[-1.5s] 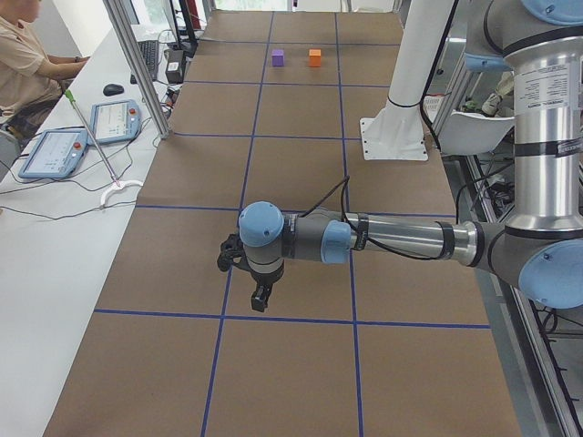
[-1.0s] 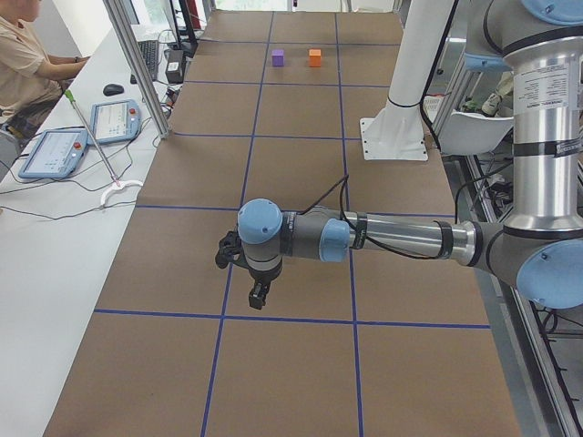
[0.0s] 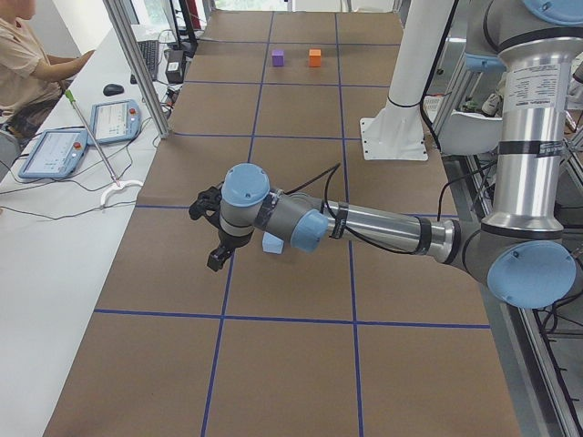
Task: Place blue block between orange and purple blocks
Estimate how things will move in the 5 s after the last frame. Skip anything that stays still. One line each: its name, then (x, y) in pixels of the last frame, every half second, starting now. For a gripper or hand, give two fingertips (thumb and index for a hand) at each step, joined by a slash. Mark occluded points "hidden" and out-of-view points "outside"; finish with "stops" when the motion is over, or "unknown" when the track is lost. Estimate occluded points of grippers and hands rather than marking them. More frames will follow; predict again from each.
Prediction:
light blue block: (273, 241) (273, 241) (273, 241) (273, 241) (273, 241) (273, 236) (272, 230) (270, 190) (273, 154) (280, 132) (284, 135)
human hand on the left: (88, 55)/(95, 50) (88, 55)/(95, 50) (88, 55)/(95, 50) (87, 55)/(93, 52) (82, 57)/(88, 59) (87, 53)/(93, 54) (93, 49)/(99, 47) (96, 44)/(102, 42) (97, 42)/(104, 40) (97, 42)/(104, 40) (95, 47)/(101, 44)
human hand on the right: (86, 59)/(92, 56) (86, 59)/(92, 56) (86, 59)/(92, 56) (84, 61)/(91, 57) (80, 66)/(86, 63) (78, 70)/(84, 68) (77, 74)/(83, 73) (75, 76)/(81, 76) stops
robot's left gripper: (219, 266)/(241, 241) (220, 249)/(239, 225) (238, 240)/(252, 217) (255, 242)/(263, 221) (264, 246)/(272, 226) (271, 248)/(279, 229) (271, 239)/(276, 226) (263, 196)/(267, 186) (277, 150)/(279, 141) (280, 135)/(282, 128) (283, 136)/(285, 126)

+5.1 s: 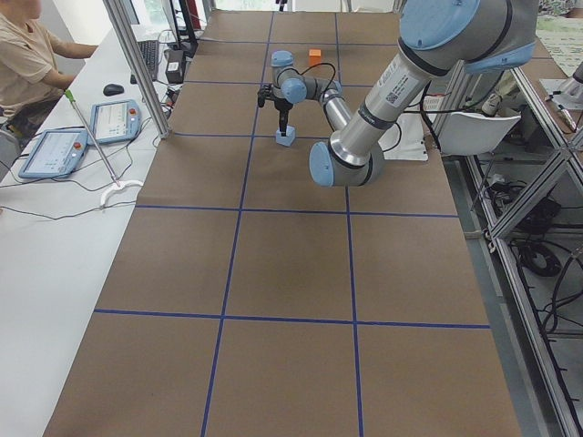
light blue block: (285, 136) (285, 136) (285, 136) (285, 136) (285, 136) (285, 136) (285, 136) (285, 136) (285, 133) (281, 114) (278, 95)
human hand on the left: (94, 48)/(100, 46) (95, 45)/(102, 43) (97, 42)/(103, 41) (98, 41)/(104, 39) (93, 48)/(98, 48) (82, 62)/(85, 66) (65, 80)/(69, 86) (67, 77)/(67, 85) (72, 70)/(68, 80) stops
human hand on the right: (73, 77)/(79, 77) (73, 77)/(79, 77) (73, 77)/(79, 77) (73, 79)/(79, 79) (68, 76)/(74, 78) (59, 70)/(65, 75) (69, 81)/(75, 87) (92, 84)/(100, 89) (115, 84)/(123, 89) stops
robot's left gripper: (284, 136)/(285, 124) (276, 127)/(279, 113) (251, 134)/(258, 119) (229, 159)/(237, 143) (219, 201)/(232, 183) (210, 272)/(231, 248) (224, 304)/(245, 276) stops
robot's right gripper: (280, 12)/(276, 5) (279, 12)/(276, 5) (270, 17)/(270, 12) (264, 36)/(267, 32) (270, 63)/(274, 55) (277, 96)/(283, 85) (279, 124)/(286, 111) (279, 137)/(287, 125) (280, 139)/(288, 126) (282, 138)/(287, 128) (276, 123)/(279, 116)

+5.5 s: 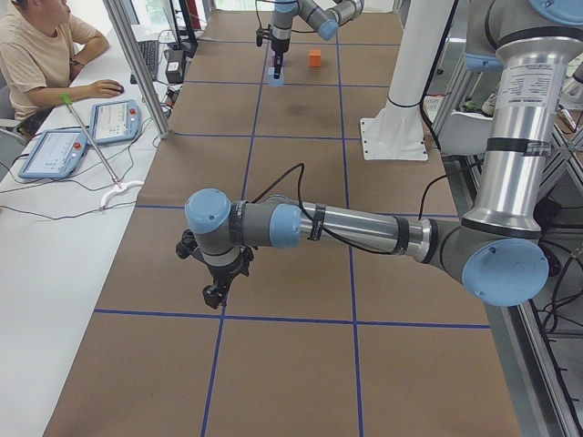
light blue block: (275, 76) (283, 65) (290, 54) (293, 52) (292, 58) stops
robot's left gripper: (223, 304)/(244, 276) (223, 303)/(244, 275) (222, 302)/(244, 275) (222, 302)/(244, 275) (221, 301)/(242, 274) (220, 300)/(242, 273) (221, 299)/(242, 272) (224, 304)/(245, 276) (239, 318)/(257, 288) (263, 333)/(275, 301) (261, 327)/(274, 296)
robot's right gripper: (274, 81)/(275, 75) (280, 53)/(279, 47) (292, 49)/(291, 44) (294, 53)/(293, 48) (292, 60)/(292, 55) (293, 60)/(293, 54) (294, 60)/(293, 51) (286, 46)/(286, 37) (281, 11)/(278, 2) (289, 4)/outside (293, 6)/outside

